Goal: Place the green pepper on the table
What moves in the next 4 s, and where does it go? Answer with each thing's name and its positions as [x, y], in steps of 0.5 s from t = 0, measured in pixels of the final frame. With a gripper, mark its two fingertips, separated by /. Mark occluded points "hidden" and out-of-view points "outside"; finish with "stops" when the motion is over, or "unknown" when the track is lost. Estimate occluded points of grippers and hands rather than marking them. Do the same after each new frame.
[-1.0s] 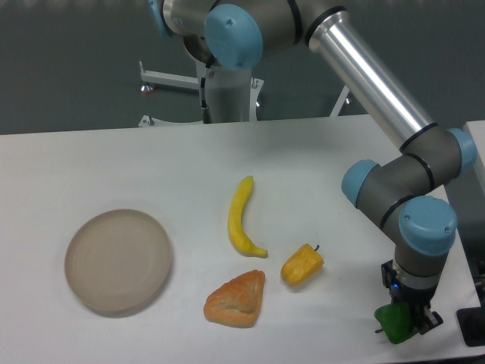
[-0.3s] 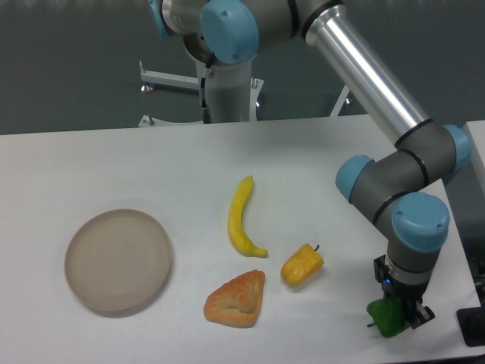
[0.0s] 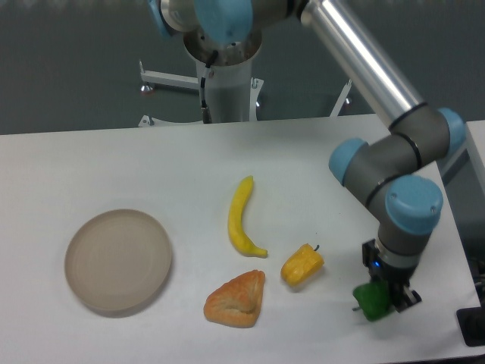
green bell pepper: [373, 300] [350, 247] [354, 210] [353, 196] [352, 195] stops
gripper: [389, 304]/[379, 291] [363, 250]/[354, 237] [366, 212]/[359, 199] [365, 199]/[358, 187] [360, 195]/[352, 182] [359, 195]/[351, 183] [371, 203]/[348, 173] [371, 215]/[345, 185] [363, 241]/[335, 209]

